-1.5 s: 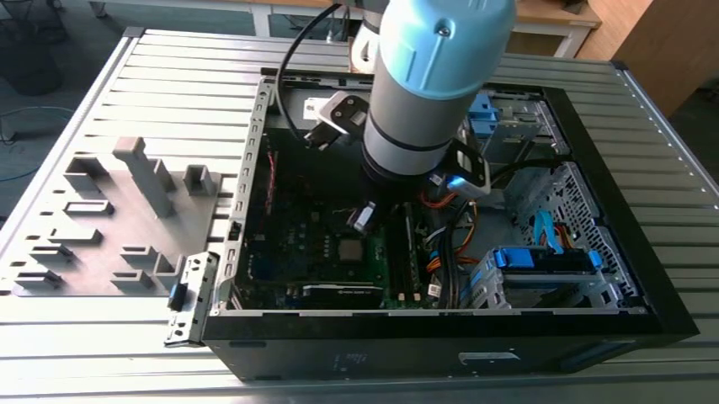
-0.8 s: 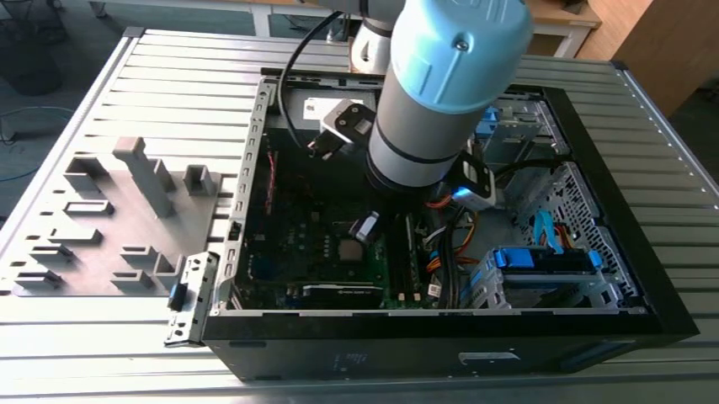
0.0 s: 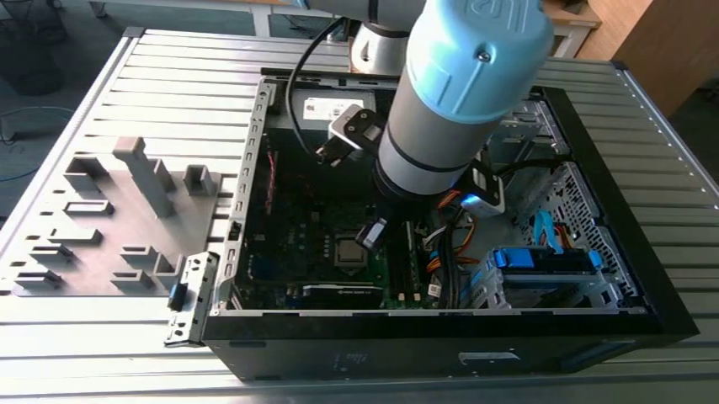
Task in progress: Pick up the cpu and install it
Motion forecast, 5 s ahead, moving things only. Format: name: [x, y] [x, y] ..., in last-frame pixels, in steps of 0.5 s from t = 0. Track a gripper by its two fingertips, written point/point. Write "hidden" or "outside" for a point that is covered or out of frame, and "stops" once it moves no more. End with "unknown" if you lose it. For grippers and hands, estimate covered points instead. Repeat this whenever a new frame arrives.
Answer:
gripper: [386, 234]/[385, 234] [386, 233]/[386, 233] [385, 229]/[385, 229] [385, 225]/[385, 225] [384, 220]/[384, 220] [384, 217]/[384, 217] [385, 214]/[384, 215] stops

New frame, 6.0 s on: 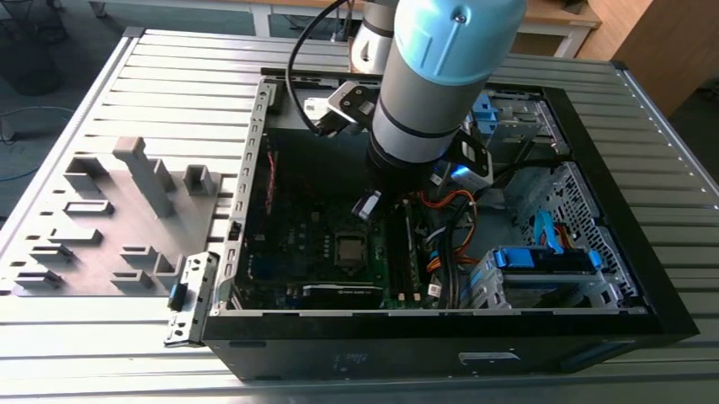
gripper: [381, 213]/[381, 213] [381, 212]/[381, 213] [381, 212]/[381, 213] [378, 212]/[377, 213] [372, 212]/[372, 213] [366, 213]/[366, 213] [357, 215]/[357, 215] [350, 221]/[350, 221] stops

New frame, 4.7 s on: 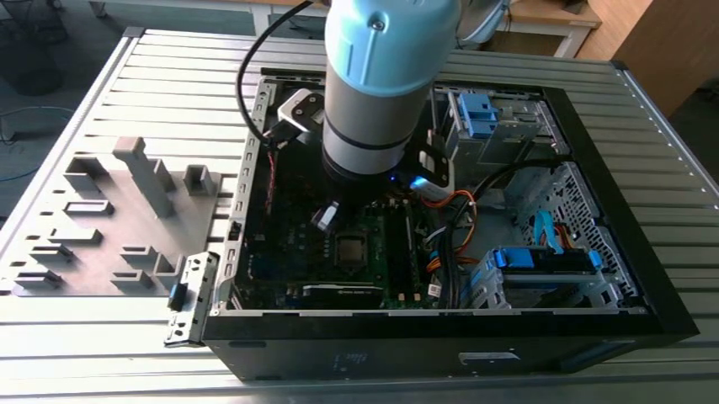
gripper: [350, 222]/[350, 222] [350, 227]/[350, 227] [350, 234]/[350, 234] stops

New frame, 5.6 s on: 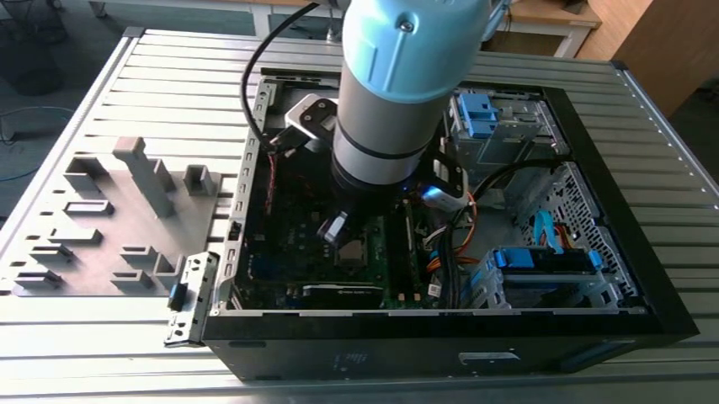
gripper: [356, 232]/[355, 232] [362, 231]/[362, 231] [374, 230]/[374, 231] [379, 228]/[378, 228] [380, 225]/[380, 226] [381, 222]/[381, 222] [382, 217]/[382, 217] [384, 211]/[384, 211] [386, 206]/[386, 206] [388, 200]/[388, 201] [389, 194]/[389, 195]

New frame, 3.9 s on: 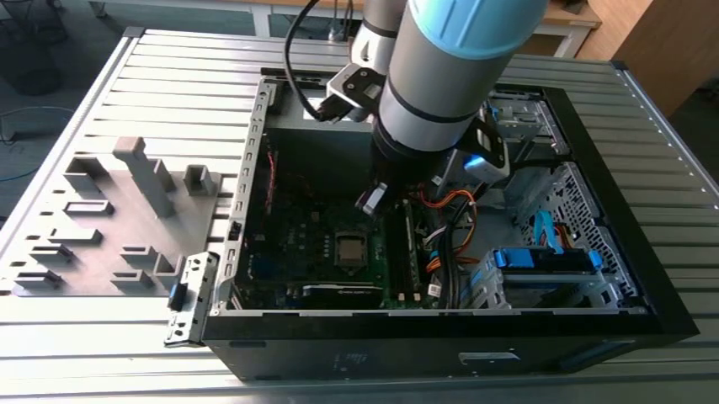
gripper: [385, 207]/[385, 207] [388, 201]/[388, 202] [389, 196]/[389, 196] [388, 191]/[388, 192] [387, 193]/[387, 193] [387, 193]/[387, 193] [387, 193]/[387, 193] [385, 192]/[385, 192] [381, 190]/[381, 191] [379, 191]/[378, 191] [377, 195]/[377, 195]

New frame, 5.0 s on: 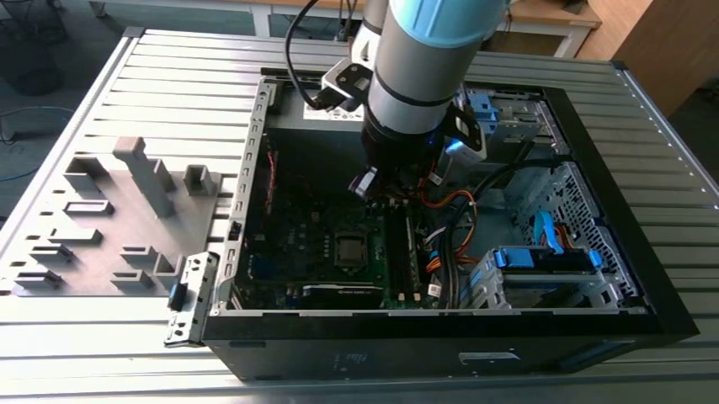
gripper: [377, 195]/[377, 195] [374, 200]/[374, 200] [372, 203]/[372, 204] [371, 206]/[371, 206] [370, 209]/[370, 209] [370, 211]/[370, 212] [370, 215]/[369, 215] stops

